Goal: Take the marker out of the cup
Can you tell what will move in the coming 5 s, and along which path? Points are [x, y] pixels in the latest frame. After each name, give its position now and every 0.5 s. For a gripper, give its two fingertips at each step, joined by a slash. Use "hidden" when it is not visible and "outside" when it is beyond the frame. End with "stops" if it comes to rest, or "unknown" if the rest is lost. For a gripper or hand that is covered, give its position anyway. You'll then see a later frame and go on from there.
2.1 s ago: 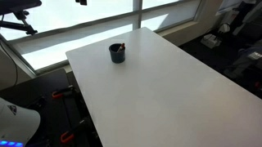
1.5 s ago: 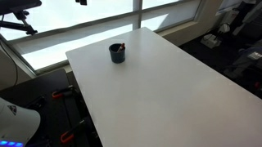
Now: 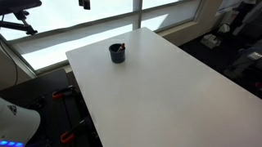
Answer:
gripper: [87, 9]/[82, 6] [94, 13]/[88, 9] [94, 13]/[88, 9] [102, 17]/[96, 13] [107, 19]/[101, 14] [111, 22]/[105, 17] [123, 26]/[116, 20] [124, 26]/[117, 20] [126, 30]/[118, 24] [128, 30]/[120, 24] [128, 32]/[120, 26]

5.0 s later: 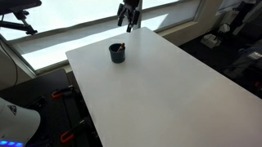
gripper: [128, 32]/[120, 26] [127, 38]/[119, 32] [127, 38]/[119, 32] [127, 39]/[119, 34] [127, 40]/[119, 34] [128, 43]/[120, 38] [128, 45]/[120, 39] [128, 45]/[120, 39] [128, 44]/[120, 39] [128, 45]/[120, 40] [127, 48]/[121, 44]

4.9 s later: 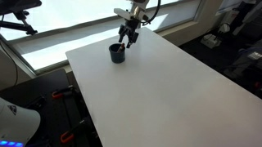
red-capped marker: [120, 49] [120, 50] [120, 51] [123, 50] [128, 46] [132, 43] [138, 37] [140, 42] [139, 48] [137, 54] [135, 60]
dark teal cup: [117, 53] [118, 53] [118, 53] [119, 53] [122, 54] [124, 54] stops
gripper: [128, 48]/[120, 42] [125, 49]/[122, 46] [125, 48]/[123, 46] [128, 45]/[126, 44] [133, 40]/[131, 39] [137, 35]/[136, 34] [143, 28]/[141, 27] [145, 34]/[143, 33] [144, 42]/[142, 40] [142, 48]/[141, 47] [141, 55]/[140, 53]

